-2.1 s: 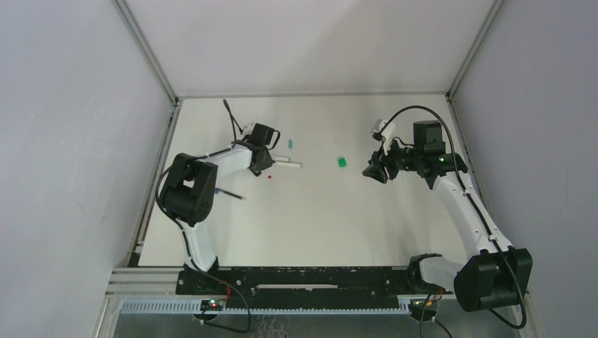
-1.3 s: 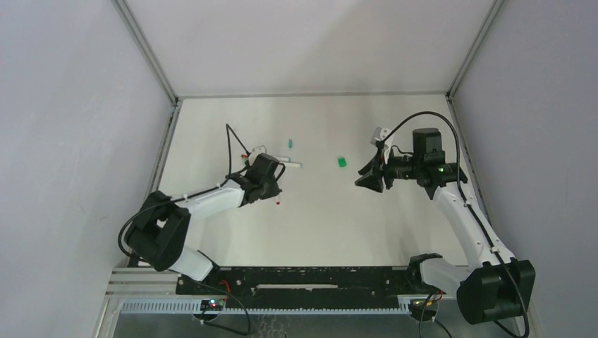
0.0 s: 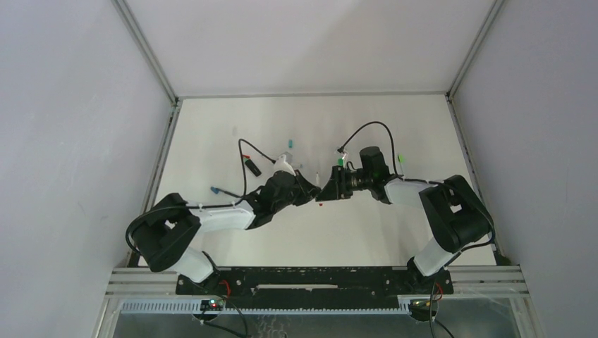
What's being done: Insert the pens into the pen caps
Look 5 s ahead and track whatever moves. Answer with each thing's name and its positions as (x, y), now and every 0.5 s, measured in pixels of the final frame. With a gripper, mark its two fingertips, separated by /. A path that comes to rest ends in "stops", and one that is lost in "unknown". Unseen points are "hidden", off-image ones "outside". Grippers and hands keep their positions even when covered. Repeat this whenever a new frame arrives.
white pen with red tip: (319, 189) (321, 182) (323, 176) (334, 181) (337, 184) (338, 186) (340, 184) (341, 182) (344, 180) (348, 180) (349, 180)
robot's left gripper: (318, 190)/(320, 189) (321, 188)/(322, 188) (299, 177)/(308, 179) (302, 177)/(310, 192) (333, 172)/(337, 188) (341, 178)/(342, 179) (339, 171)/(339, 172) (339, 167)/(339, 168) (325, 167)/(330, 173) (273, 157)/(285, 155) (231, 155)/(244, 149)
robot's right gripper: (316, 199)/(320, 199) (319, 200)/(319, 200) (321, 189)/(321, 189) (335, 194)/(335, 194) (337, 198)/(337, 198) (337, 199)/(337, 198) (339, 197)/(336, 186) (334, 187)/(334, 183) (339, 189)/(339, 188) (344, 188)/(344, 187) (344, 188)/(344, 188)

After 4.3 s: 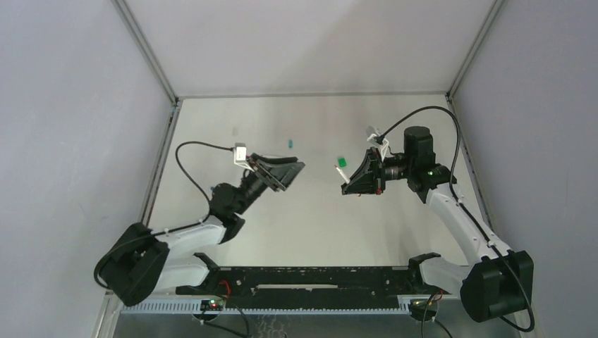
red pen cap: hidden hidden hidden (245, 156) hidden hidden (254, 155) (251, 156) (251, 155) (251, 169) (251, 187)
black highlighter with green tip: hidden hidden hidden (251, 166) (255, 168) (260, 171) stops
robot's left gripper: (295, 158)/(301, 163) (244, 152)/(256, 148) (235, 151)/(246, 146) (239, 155)/(247, 152) (243, 157)/(247, 155) (259, 162)/(264, 160) (257, 161)/(265, 159) (245, 154)/(253, 148) (249, 157)/(252, 153) (250, 161)/(252, 160) (251, 187)/(253, 187)

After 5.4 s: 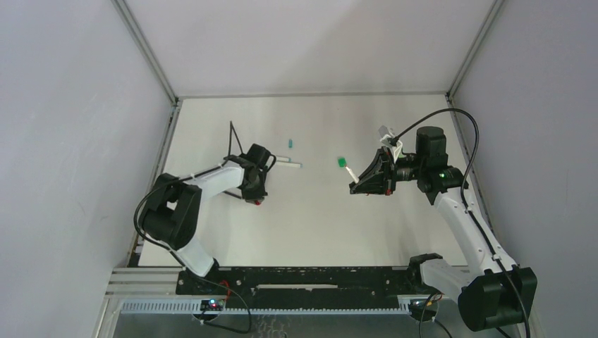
white pen with red tip: (356, 179) (356, 179) (356, 179) (356, 179) (356, 179) (356, 180) (356, 181) (347, 185) (335, 182) (334, 179) (334, 177)
red pen cap: (257, 202) (259, 202) (260, 201) (260, 201) (261, 201) (260, 200) (265, 203) (294, 182) (312, 159) (317, 156) (320, 159)
robot's left gripper: (257, 203)/(260, 202) (258, 203)/(264, 203) (258, 203)/(264, 203) (258, 203)/(264, 202) (258, 202)/(263, 202) (259, 201)/(262, 201) (264, 201)/(264, 201) (295, 182)/(295, 182) (312, 158)/(312, 158) (316, 156)/(316, 156) (319, 159)/(319, 159)
robot's right gripper: (351, 188)/(351, 187) (351, 188)/(351, 187) (351, 188)/(351, 187) (351, 188)/(351, 187) (351, 188)/(351, 188) (351, 189)/(351, 188) (351, 189)/(351, 188) (342, 194)/(342, 193) (332, 190)/(332, 190) (330, 186)/(330, 186) (329, 185)/(330, 184)

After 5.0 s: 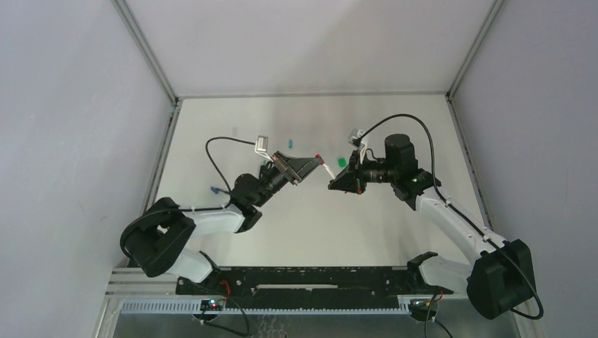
white pen with red tip: (334, 177) (336, 178) (339, 179) (341, 180) (343, 187) (343, 197) (343, 198) (345, 200) (348, 203) (352, 204) (352, 198)
red pen cap: (320, 159) (324, 161) (327, 162) (331, 163) (332, 173) (332, 186) (331, 187) (332, 189) (339, 190) (348, 186) (347, 180)
robot's left gripper: (319, 159)/(319, 159) (325, 161)/(325, 161) (330, 162)/(330, 163) (335, 171)/(335, 176) (311, 177)/(313, 201) (312, 171)/(316, 204) (327, 172)/(327, 194) (330, 188)/(330, 190) (336, 193)/(336, 193) (348, 190)/(348, 190) (349, 184)/(349, 184)
robot's right gripper: (329, 185)/(330, 184) (331, 186)/(331, 185) (334, 188)/(334, 188) (335, 190)/(335, 189) (338, 197)/(338, 197) (339, 207)/(339, 207) (339, 209)/(338, 208) (339, 210)/(338, 209) (342, 214)/(341, 213) (344, 215)/(343, 214) (345, 208)/(344, 208)

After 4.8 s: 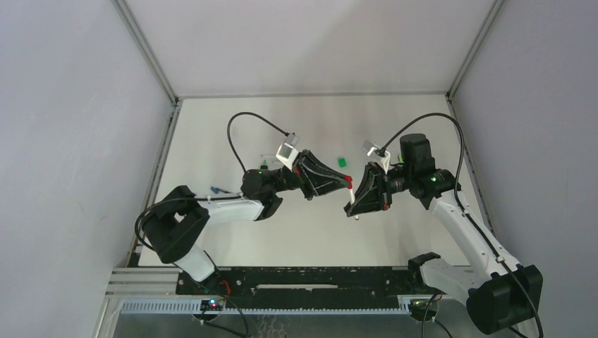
white pen with red tip: (353, 200) (349, 193) (358, 183) (375, 169) (389, 167) (399, 168) stops
red pen cap: (349, 182) (345, 177) (353, 167) (371, 153) hidden hidden hidden (393, 156) hidden hidden hidden
robot's left gripper: (349, 185)/(349, 185) (342, 195)/(338, 206) (315, 189)/(314, 205) (268, 165)/(286, 175) (250, 177)/(273, 185) (246, 177)/(271, 185) (246, 177)/(271, 184) (240, 177)/(266, 183) (242, 172)/(267, 175) (245, 167)/(268, 165) (254, 169)/(268, 167)
robot's right gripper: (346, 209)/(345, 209) (341, 204)/(341, 204) (344, 193)/(344, 192) (369, 168)/(370, 168) (390, 171)/(390, 171) (399, 173)/(403, 172) (400, 174)/(406, 173) (408, 149)/(415, 148) (387, 143)/(401, 131) (365, 169)/(372, 157) (363, 170)/(369, 158)

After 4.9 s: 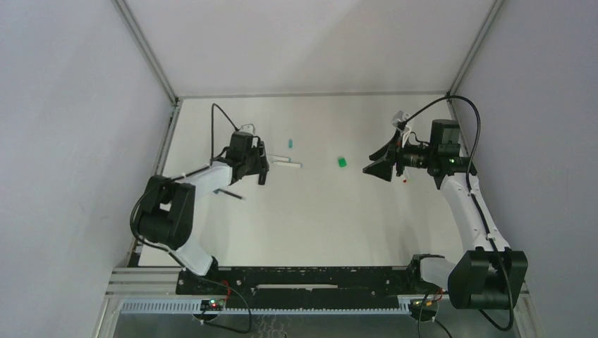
black highlighter with green tip: (263, 173) (263, 173) (263, 173) (269, 173) (289, 176) (308, 176) (321, 170) (331, 166) (332, 165) (333, 175) (334, 189)
robot's left gripper: (254, 168)/(268, 165) (257, 174)/(268, 173) (259, 173)/(268, 173) (262, 175)/(267, 175) (281, 184)/(286, 184) (309, 174)/(312, 176) (321, 169)/(324, 169) (331, 165)/(334, 164) (329, 165)/(336, 164) (309, 174)/(319, 190) (317, 182)/(323, 201)
robot's right gripper: (363, 170)/(369, 158) (363, 170)/(369, 159) (363, 170)/(369, 159) (363, 171)/(369, 159) (361, 172)/(367, 160) (351, 182)/(354, 169) (338, 185)/(343, 172) (332, 178)/(337, 170) (335, 174)/(335, 174) (340, 184)/(340, 184) (338, 198)/(338, 198)

